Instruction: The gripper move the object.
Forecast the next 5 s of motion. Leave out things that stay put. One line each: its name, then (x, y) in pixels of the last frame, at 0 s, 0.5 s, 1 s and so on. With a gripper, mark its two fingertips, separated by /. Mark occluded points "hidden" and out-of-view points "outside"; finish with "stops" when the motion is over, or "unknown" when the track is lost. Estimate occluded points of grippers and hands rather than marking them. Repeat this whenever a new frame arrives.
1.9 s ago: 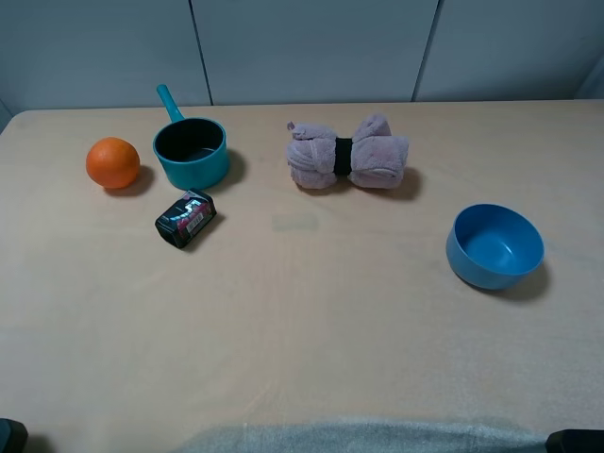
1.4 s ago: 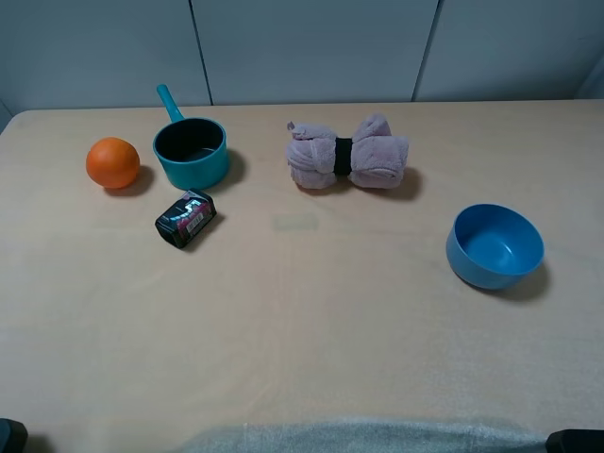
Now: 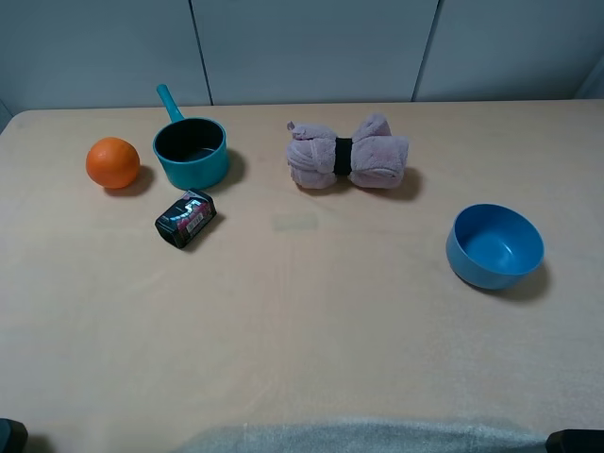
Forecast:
black gripper: outside outside outside (590, 152)/(602, 149) (577, 162)/(602, 159) (555, 179)/(602, 177) (533, 196)/(602, 194) (516, 217)/(598, 217) (506, 233)/(585, 234) (495, 245)/(568, 245) (485, 257)/(555, 256)

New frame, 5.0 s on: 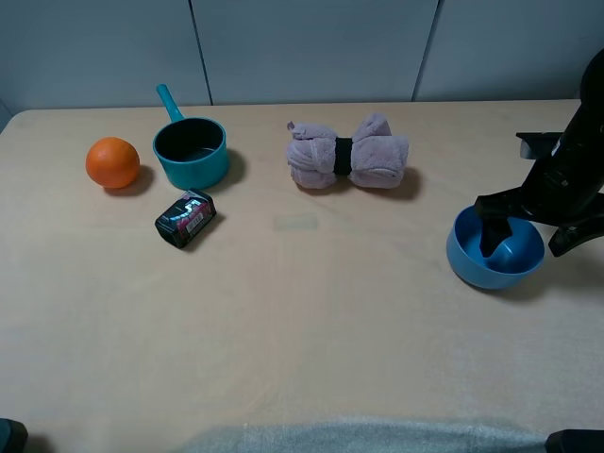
blue bowl: (495, 246) (495, 246) (495, 246) (495, 246) (493, 248) (488, 251) (483, 254) (479, 201) (474, 148) (470, 95) (378, 136)
black gripper: (485, 257)/(555, 256) (483, 257)/(552, 255) (482, 257)/(551, 255) (484, 257)/(550, 255) (492, 258)/(544, 256) (505, 259)/(534, 258) (517, 260)/(524, 260) (515, 206)/(522, 205) (512, 152)/(519, 151) (510, 98)/(517, 97) (419, 131)/(426, 128)

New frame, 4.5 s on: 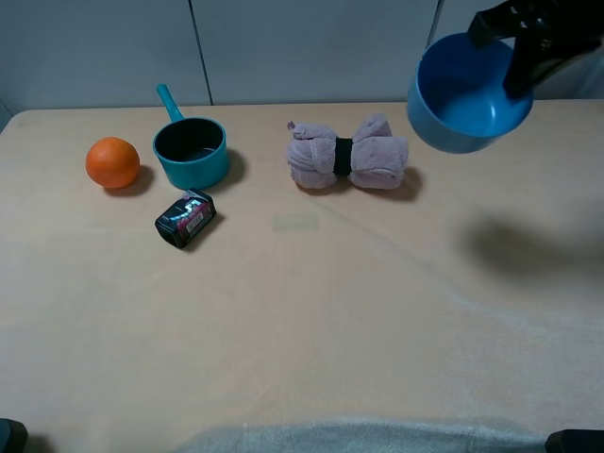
blue bowl: (470, 93) (374, 138) (278, 183) (218, 219) (212, 243) (211, 248) (211, 254) (211, 258) (211, 261) stops
black gripper: (510, 96)/(517, 94) (415, 133)/(422, 130) (320, 169)/(326, 165) (261, 200)/(266, 195) (253, 225)/(258, 220) (249, 231)/(254, 226) (247, 236)/(253, 230) (245, 240)/(255, 231) (244, 243)/(258, 231) (236, 251)/(272, 218) (232, 246)/(284, 198)

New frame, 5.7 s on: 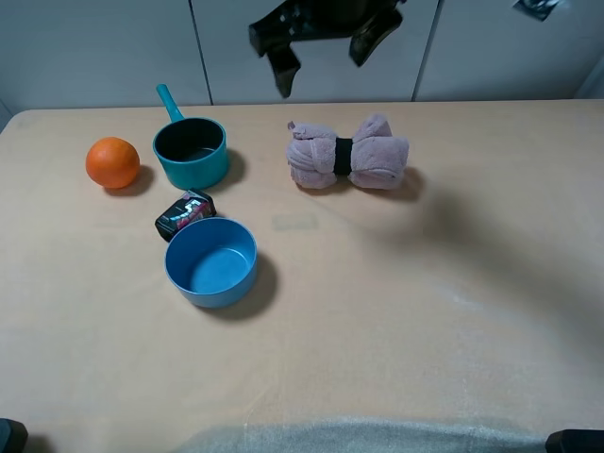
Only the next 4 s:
black gripper: (285, 97)/(359, 66) (403, 66)/(461, 46) (521, 35)/(563, 25) outside outside outside outside outside outside

